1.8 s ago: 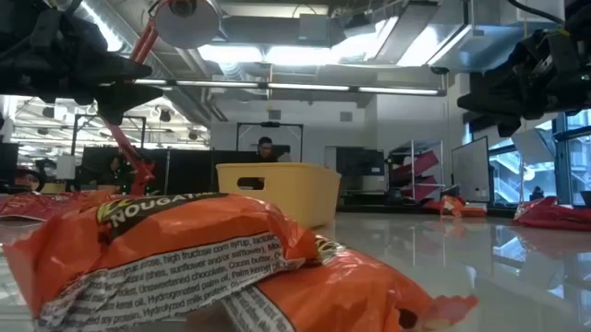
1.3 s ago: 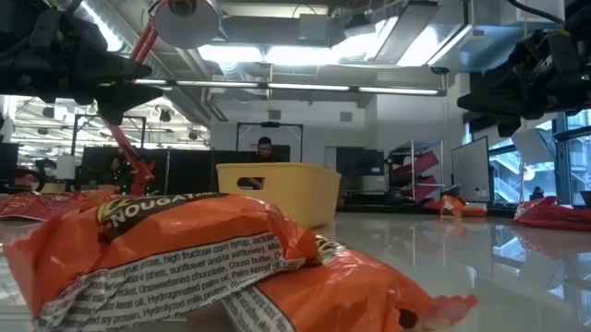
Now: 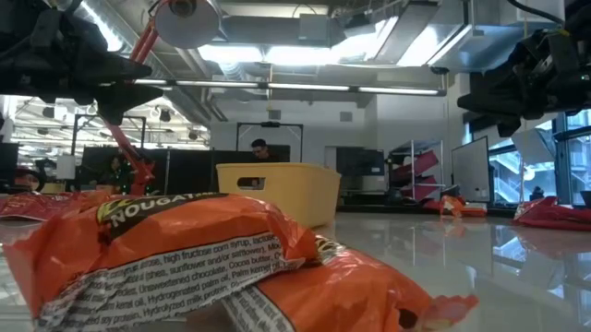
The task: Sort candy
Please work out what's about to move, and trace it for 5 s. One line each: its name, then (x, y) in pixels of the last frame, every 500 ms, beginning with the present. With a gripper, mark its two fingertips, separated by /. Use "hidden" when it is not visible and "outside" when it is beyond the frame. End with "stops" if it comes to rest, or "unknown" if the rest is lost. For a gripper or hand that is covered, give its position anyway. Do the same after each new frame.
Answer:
robot's left gripper: (160, 93)/(149, 74) (160, 93)/(149, 74) (160, 90)/(149, 73) (158, 61)/(145, 42) (176, 5)/outside outside outside (226, 13)/outside (282, 58)/(287, 44) (295, 94)/(304, 84) (285, 103)/(296, 94)
robot's right gripper: (457, 109)/(457, 109) (457, 109)/(457, 109) (455, 102)/(455, 102) (461, 72)/(460, 73) outside/(440, 0) outside outside outside (428, 2)/(428, 3) (429, 6)/(429, 7) (434, 21)/(434, 21)

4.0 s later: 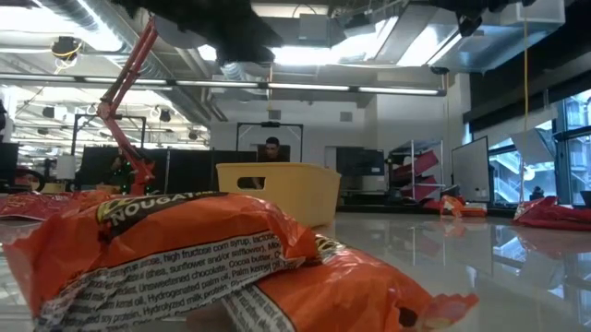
robot's left gripper: (282, 58)/(287, 44) (295, 94)/(304, 84) (285, 103)/(296, 94) (267, 150)/(282, 148) (269, 140)/(283, 136) (271, 145)/(285, 140) (270, 165)/(278, 162) (268, 184)/(271, 184) (269, 190)/(272, 195) (270, 208)/(273, 213) (268, 207)/(270, 209)
robot's right gripper: (428, 2)/(428, 3) (429, 6)/(429, 7) (434, 21)/(434, 21) (435, 27)/(435, 27) (436, 29)/(436, 30) (437, 31)/(437, 32) (436, 34)/(435, 35) (436, 35)/(436, 36) (439, 53)/(439, 54) (438, 61)/(438, 62) (437, 57)/(437, 58)

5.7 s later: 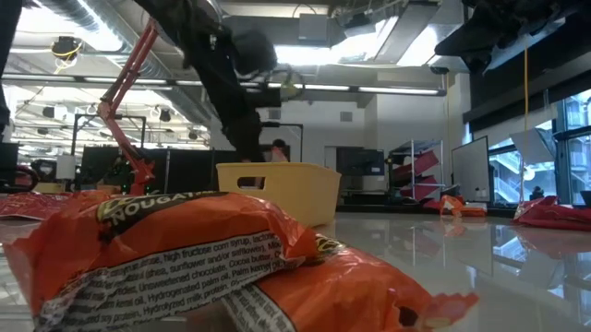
orange candy packet: (265, 162) (263, 123) (275, 137) (286, 152) (287, 155) hidden hidden hidden hidden hidden hidden
yellow plastic basket: (279, 195) (279, 195) (279, 195) (279, 195) (279, 195) (281, 195) (281, 195) (281, 195) (281, 195) (283, 195) (296, 197)
robot's left gripper: (262, 162)/(263, 164) (260, 129)/(260, 129) (274, 163)/(275, 163) (279, 167)/(281, 165) (276, 172)/(280, 169) (275, 176)/(282, 170) (283, 139)/(280, 137) (310, 144)/(307, 141) (318, 178)/(313, 178) (311, 192)/(309, 193) (309, 190)/(309, 190)
robot's right gripper: (435, 53)/(435, 53) (435, 53)/(435, 53) (432, 51)/(432, 51) (432, 50)/(432, 51) (435, 47)/(435, 48) (435, 47)/(435, 47) (436, 48)/(435, 48) (446, 66)/(446, 66) stops

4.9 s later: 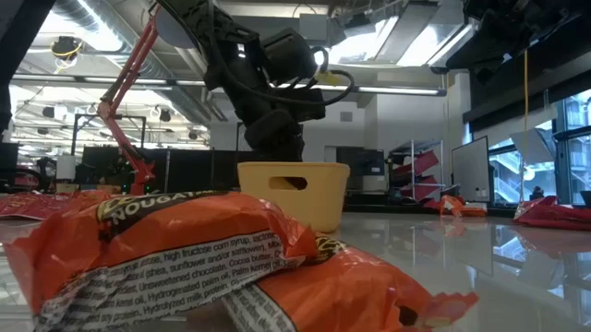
yellow plastic basket: (294, 196) (303, 197) stops
robot's left gripper: (310, 193)/(310, 193) (307, 189)/(307, 189) (309, 189)/(309, 189) (307, 179)/(309, 179) (286, 98)/(287, 89) (268, 73)/(269, 57) (265, 69)/(267, 50) (261, 71)/(262, 53) (260, 72)/(261, 54) (260, 72)/(261, 54) (259, 68)/(257, 51)
robot's right gripper: (447, 67)/(447, 68) (447, 67)/(447, 68) (447, 68)/(447, 68) (447, 68)/(447, 68) (458, 57)/(458, 57) (565, 50)/(564, 51) outside outside outside outside outside

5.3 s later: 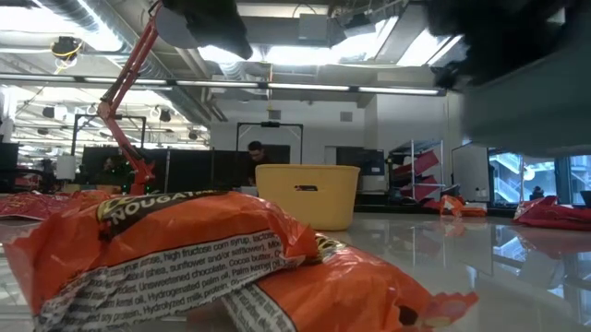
teal plastic basket: (547, 100) (457, 141) (432, 192) (424, 199) (418, 199) stops
robot's left gripper: (247, 58)/(240, 39) (229, 78)/(224, 67) (232, 82)/(229, 72) (232, 82)/(228, 73) (231, 82)/(228, 73) (231, 83)/(228, 73) (231, 83)/(228, 73) (227, 87)/(224, 77) (93, 109)/(71, 94) outside outside
robot's right gripper: (486, 120)/(486, 120) (411, 163)/(411, 163) (399, 186)/(399, 186) (388, 184)/(388, 184) (386, 184)/(385, 185) (388, 183)/(385, 185) (389, 121)/(386, 125) (425, 15)/(424, 16) (496, 51)/(495, 52) (460, 46)/(459, 47) (455, 49)/(454, 50)

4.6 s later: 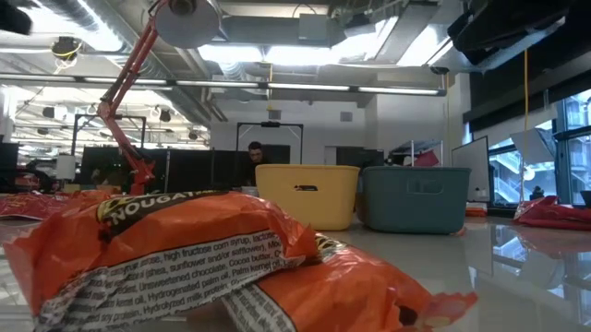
orange plastic basket: hidden hidden hidden hidden (35, 57) (105, 98) (163, 141) (196, 171) (197, 182) (198, 193) (198, 194)
robot's left gripper: outside outside outside outside outside (146, 136)/(146, 136) (183, 171)/(183, 171) (213, 185)/(213, 185) (220, 194)/(220, 194) (216, 200)/(216, 200) (226, 202)/(224, 201)
robot's right gripper: (456, 48)/(455, 48) (456, 49)/(454, 50) (455, 49)/(454, 50) (452, 50)/(451, 51) (455, 53)/(454, 54) (460, 61)/(459, 62) (456, 91)/(456, 91) (466, 111)/(465, 111) stops

